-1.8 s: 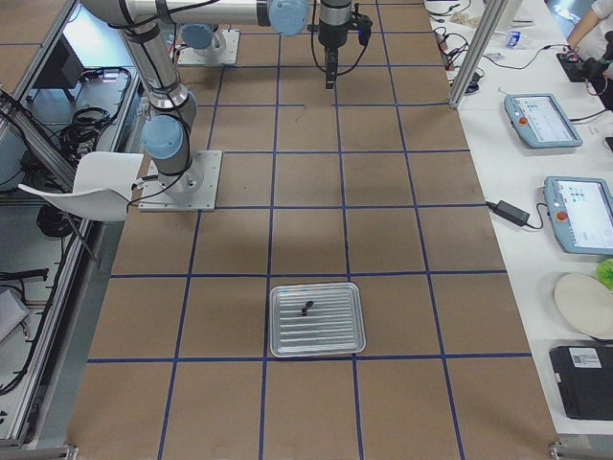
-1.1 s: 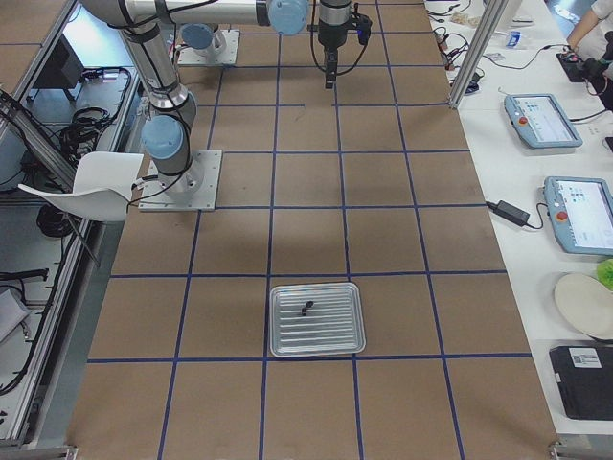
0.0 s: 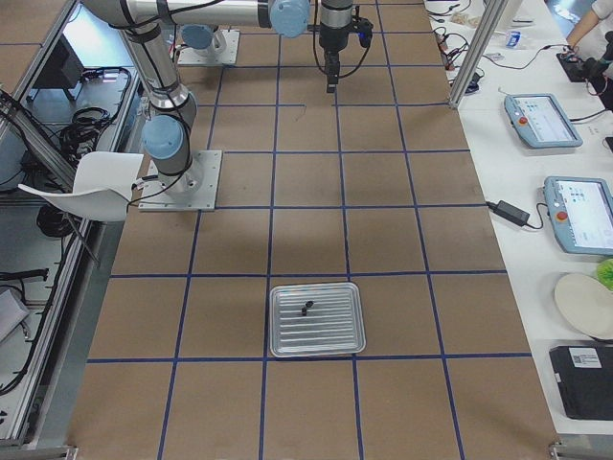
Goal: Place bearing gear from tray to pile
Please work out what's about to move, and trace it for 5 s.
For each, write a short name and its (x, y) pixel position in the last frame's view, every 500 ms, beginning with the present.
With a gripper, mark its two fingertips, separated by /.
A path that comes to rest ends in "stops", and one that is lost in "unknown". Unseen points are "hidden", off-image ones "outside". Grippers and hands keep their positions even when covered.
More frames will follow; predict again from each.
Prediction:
small black bearing gear: (309, 304) (309, 304) (309, 304) (309, 304) (309, 304) hidden hidden hidden (327, 281) (328, 225) (330, 150)
robot's right gripper: (328, 72)/(330, 91) (333, 103)/(338, 124) (337, 165)/(350, 190) (331, 234)/(352, 257) (320, 286)/(344, 307) (305, 298)/(325, 318) (303, 301)/(318, 316) (307, 303)/(311, 307) (314, 293)/(318, 296) (334, 213)/(337, 216) (335, 139)/(336, 142)

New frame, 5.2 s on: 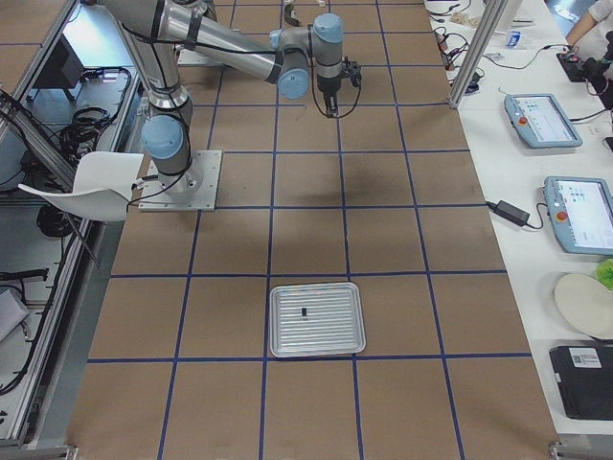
small black bearing gear: (330, 116) (326, 109) (321, 101) hidden hidden hidden (320, 100) stops
robot's left gripper: outside outside outside outside/(326, 5) (330, 14)/(331, 27) (332, 47)/(332, 60) (331, 70)/(332, 83) (326, 83)/(326, 96) (323, 89)/(323, 100) (322, 91)/(321, 99) (321, 94)/(321, 97)
robot's right gripper: (329, 115)/(330, 118) (317, 91)/(318, 94) (319, 88)/(318, 93) (332, 81)/(333, 100) (345, 124)/(352, 144) (337, 181)/(350, 203) (317, 238)/(335, 262) (303, 287)/(323, 310) (300, 299)/(317, 318) (302, 304)/(313, 316) (302, 305)/(313, 317)

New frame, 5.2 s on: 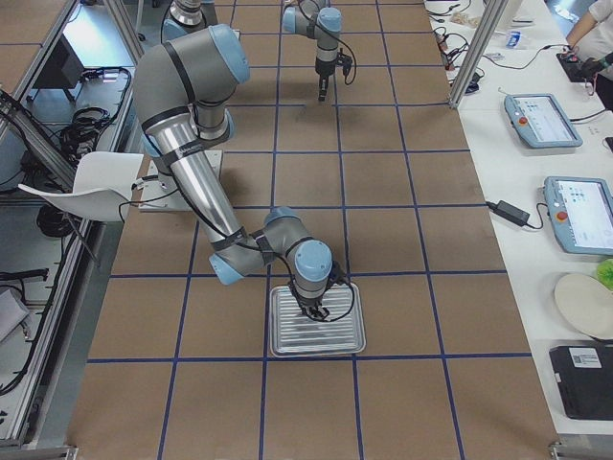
small black bearing gear: (321, 99) (326, 69) (331, 40) (335, 17) hidden hidden hidden hidden hidden hidden hidden
small black bearing gear: (304, 311) (312, 288) (320, 265) (327, 232) (329, 168) (330, 104) (325, 88) (320, 89) (319, 93) stops
robot's left gripper: (322, 94)/(322, 96) (332, 72)/(332, 74) (340, 29)/(341, 31) (332, 8)/(332, 10) (321, 2)/(321, 4) (318, 7)/(317, 8) (316, 10)/(315, 12) (318, 1)/(314, 10) outside/(323, 9) (335, 11)/(336, 23) (332, 35)/(337, 48)
robot's right gripper: (303, 306)/(312, 317) (303, 309)/(308, 315) (306, 298)/(311, 304) (330, 223)/(335, 229) (346, 141)/(348, 146) (335, 90)/(335, 95) (323, 81)/(323, 85) (324, 74)/(324, 88) (335, 58)/(336, 75) (339, 46)/(342, 64) (333, 43)/(337, 62)

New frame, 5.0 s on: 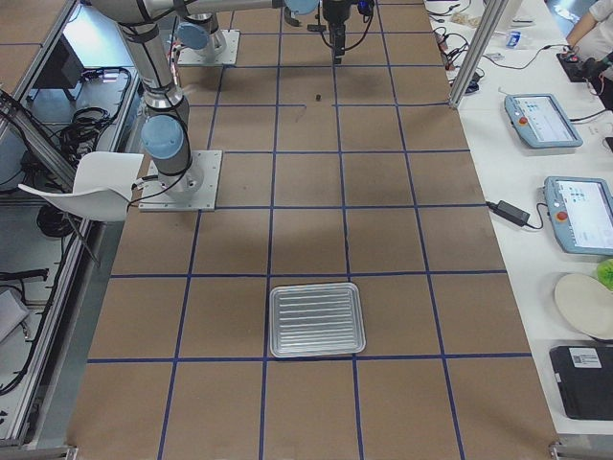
robot's left gripper: (333, 33)/(337, 46) (326, 56)/(336, 68) (321, 76)/(334, 87) (318, 84)/(330, 94) (316, 86)/(327, 96) (320, 91)/(322, 93) (330, 73)/(331, 75) (338, 31)/(339, 33) (335, 8)/(335, 10) (325, 1)/(325, 3) (321, 5)/(321, 7)
robot's right gripper: (333, 43)/(337, 62) (338, 42)/(341, 62) (344, 42)/(345, 62) (347, 44)/(348, 64) (347, 44)/(348, 64) (347, 44)/(347, 64) (348, 44)/(347, 64) (346, 45)/(345, 65) (341, 46)/(340, 66) stops

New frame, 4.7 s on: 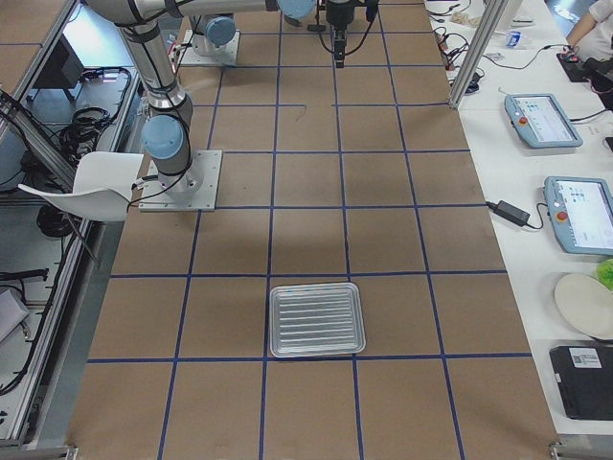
robot's left gripper: (323, 3)/(323, 4) (321, 6)/(320, 8) (318, 9)/(318, 11) (317, 10)/(317, 11) (317, 9)/(317, 12) (319, 0)/(318, 10) outside outside outside outside outside

